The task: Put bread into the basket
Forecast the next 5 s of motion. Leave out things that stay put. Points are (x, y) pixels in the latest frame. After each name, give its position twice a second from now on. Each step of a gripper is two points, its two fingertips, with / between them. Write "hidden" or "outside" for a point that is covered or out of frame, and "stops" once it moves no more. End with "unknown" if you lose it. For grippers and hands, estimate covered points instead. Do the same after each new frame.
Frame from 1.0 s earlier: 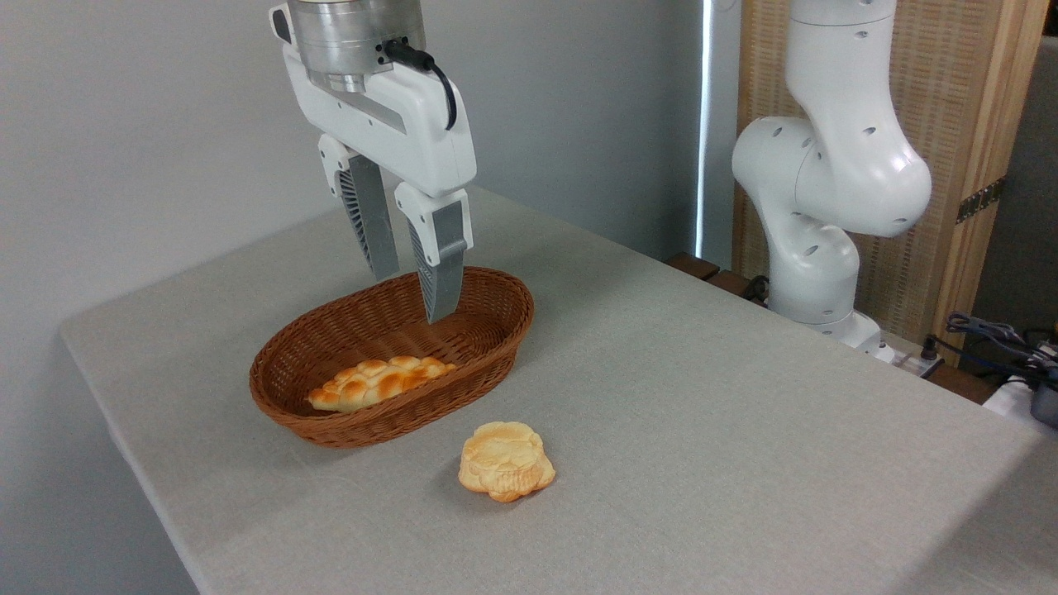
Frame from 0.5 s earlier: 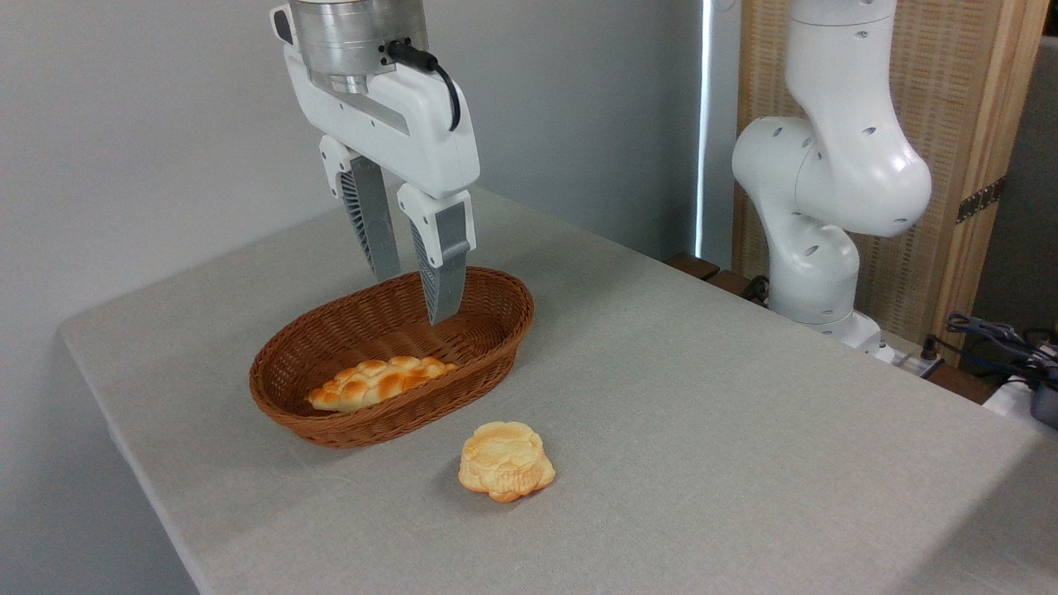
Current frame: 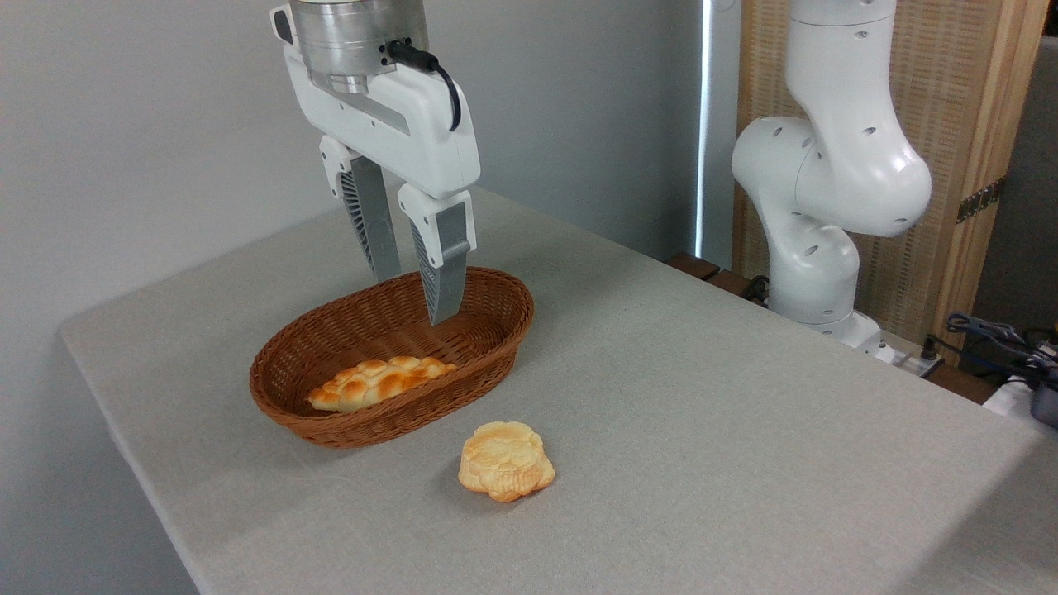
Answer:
robot gripper: (385, 281)/(435, 324) (395, 287)/(446, 330) (404, 294)/(458, 335) (410, 299)/(465, 342) (455, 382)/(517, 425) (488, 416)/(550, 461) (479, 421)/(539, 468) (470, 426)/(528, 475) (461, 431)/(517, 483) (464, 439)/(515, 483) (471, 444)/(508, 477)

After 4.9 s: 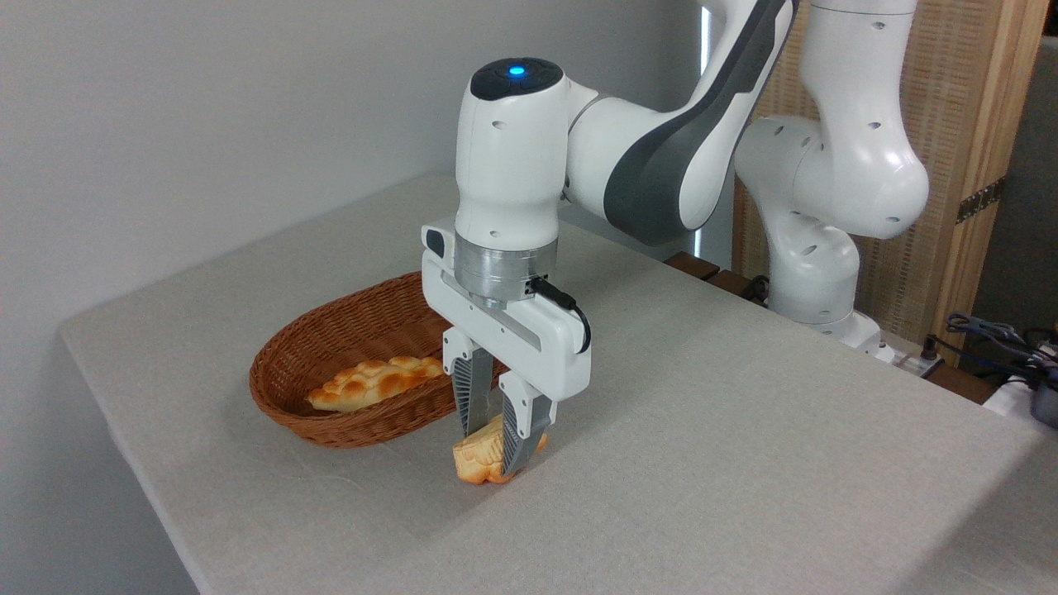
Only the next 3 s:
round golden bread roll: (499, 448) (503, 453) (480, 391) (458, 330) (441, 298) (432, 312) (423, 325)
robot gripper: (469, 443)/(508, 476) (476, 448)/(511, 479) (458, 386)/(485, 414) (439, 323)/(460, 350) (422, 284)/(442, 311) (406, 279)/(434, 312) (390, 275)/(426, 312)

